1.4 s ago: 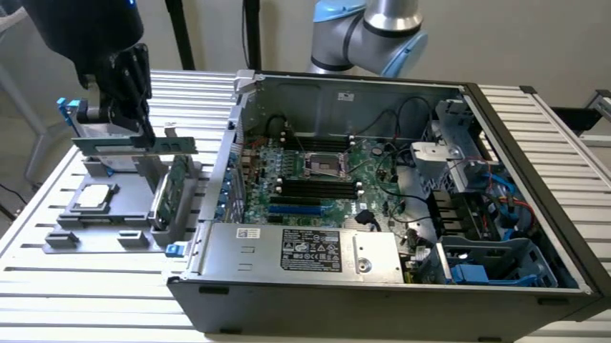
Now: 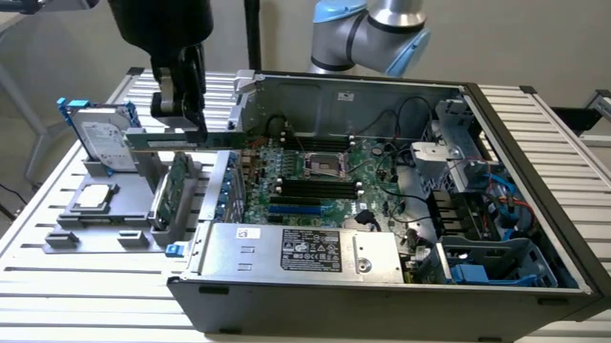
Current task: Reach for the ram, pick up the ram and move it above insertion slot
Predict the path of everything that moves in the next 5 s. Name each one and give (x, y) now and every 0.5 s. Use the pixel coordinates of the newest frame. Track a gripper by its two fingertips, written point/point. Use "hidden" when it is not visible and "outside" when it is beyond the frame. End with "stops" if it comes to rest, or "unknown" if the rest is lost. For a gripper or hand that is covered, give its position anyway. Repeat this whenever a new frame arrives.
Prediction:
green RAM stick: (185, 141) (206, 141) (227, 141) (246, 141) (260, 138) (274, 135) (289, 132) (303, 129) (308, 123) (314, 116) (318, 111)
gripper: (212, 140)/(212, 142) (232, 141)/(232, 142) (252, 141)/(252, 142) (271, 141)/(271, 143) (290, 142)/(290, 143) (307, 140)/(308, 142) (317, 136)/(317, 137) (323, 130)/(324, 131) (329, 124)/(329, 125) (333, 117)/(333, 119) (335, 111)/(336, 112)

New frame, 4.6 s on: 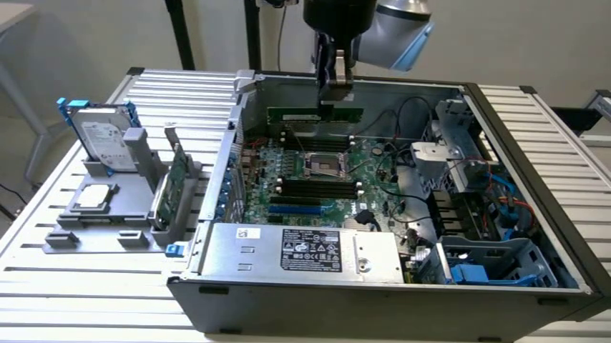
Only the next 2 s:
green RAM stick: (315, 115) (318, 110) (322, 107) (324, 106) (326, 105)
gripper: (333, 116)/(334, 117) (336, 110)/(336, 111) (338, 107)/(338, 108) stops

